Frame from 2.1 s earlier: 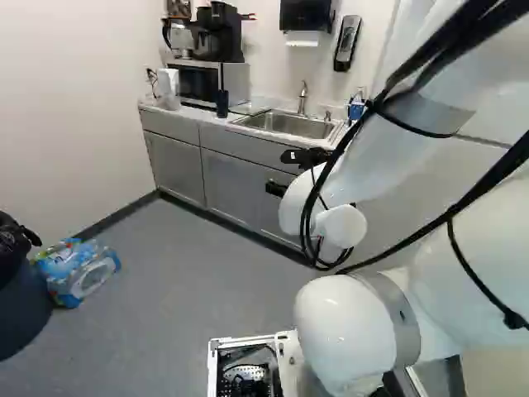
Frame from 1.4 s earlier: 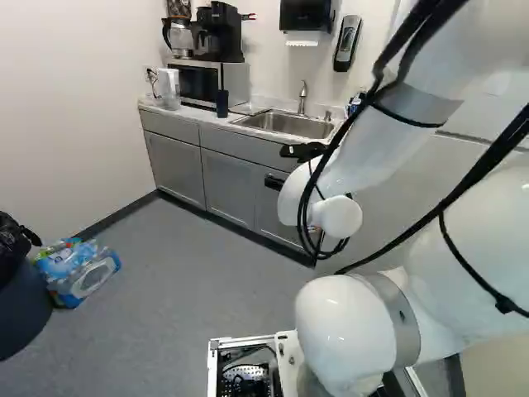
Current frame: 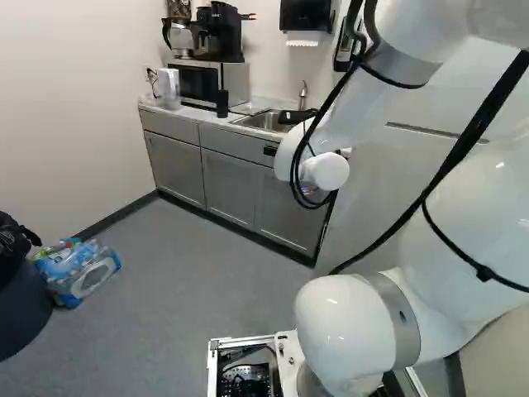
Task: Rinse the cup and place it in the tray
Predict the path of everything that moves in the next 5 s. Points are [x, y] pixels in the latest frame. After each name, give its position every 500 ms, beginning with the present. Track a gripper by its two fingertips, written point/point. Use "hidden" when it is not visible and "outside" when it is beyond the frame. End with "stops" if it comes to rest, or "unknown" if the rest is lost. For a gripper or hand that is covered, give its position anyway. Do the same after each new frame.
black robot gripper: [273, 146]/[321, 156] [278, 138]/[325, 148] [283, 131]/[329, 141] [287, 123]/[333, 133] [290, 116]/[335, 124] [290, 108]/[335, 116] [291, 100]/[336, 108] [293, 94]/[338, 102] [294, 89]/[339, 97] stops

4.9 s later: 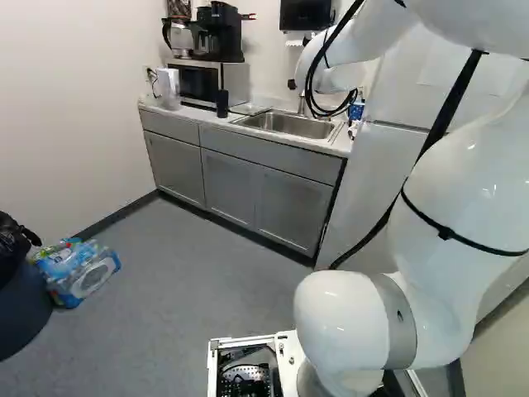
dark blue cup: [222, 104] [221, 106] [220, 108] [221, 111] [226, 115] [232, 117] [236, 120] [241, 123] [244, 126] stops

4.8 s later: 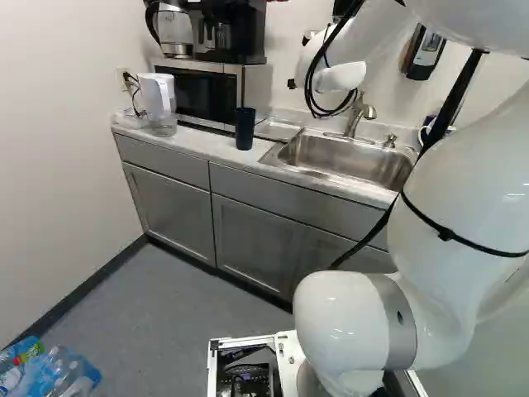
black robot gripper: [295, 87]/[340, 93] [296, 87]/[340, 93] [301, 87]/[344, 93] [308, 88]/[350, 94] [314, 89]/[354, 95] [320, 90]/[358, 96] [326, 91]/[363, 97] [327, 92]/[365, 98] [328, 91]/[365, 97] [330, 89]/[366, 94] [331, 86]/[366, 91]

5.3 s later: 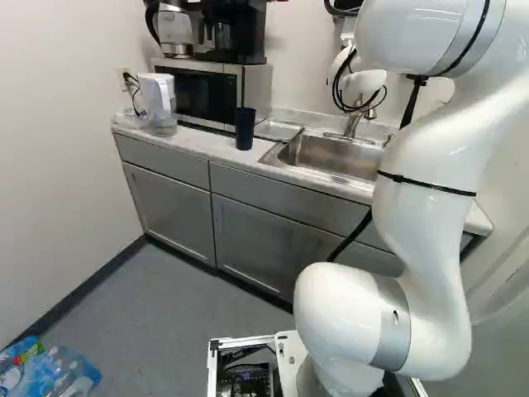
black robot gripper: [331, 84]/[366, 90] [331, 84]/[365, 89] [330, 84]/[365, 90] [323, 88]/[361, 93] [315, 98]/[355, 103] [316, 111]/[357, 117] [318, 125]/[360, 131] [326, 136]/[370, 141] [338, 139]/[384, 144] [336, 139]/[382, 144] [334, 139]/[380, 145]

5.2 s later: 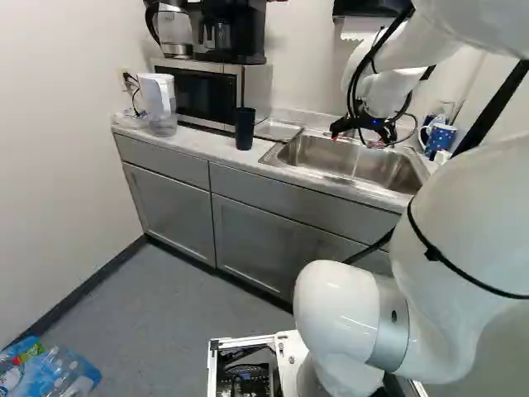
black robot gripper: [333, 139]/[379, 145] [319, 137]/[365, 143] [305, 136]/[351, 143] [292, 137]/[337, 143] [279, 137]/[324, 142] [265, 136]/[308, 140] [251, 135]/[294, 137] [240, 134]/[281, 134] [232, 132]/[273, 131] [231, 132]/[269, 132] [230, 132]/[267, 134]

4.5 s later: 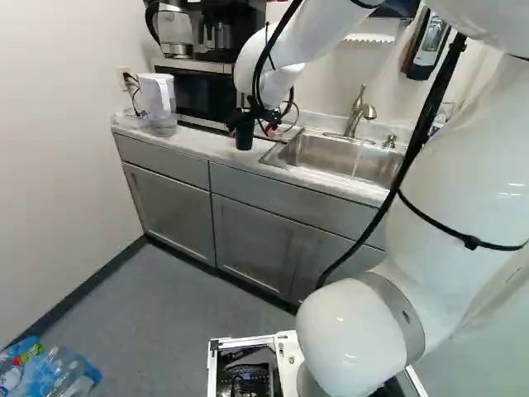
black robot gripper: [231, 132]/[269, 132] [230, 132]/[267, 134] [229, 131]/[265, 136] [230, 130]/[265, 136] [231, 128]/[265, 135] [230, 126]/[265, 133] [230, 124]/[264, 131] [230, 124]/[264, 131] [230, 124]/[263, 131] [232, 124]/[260, 130] [234, 124]/[255, 129]

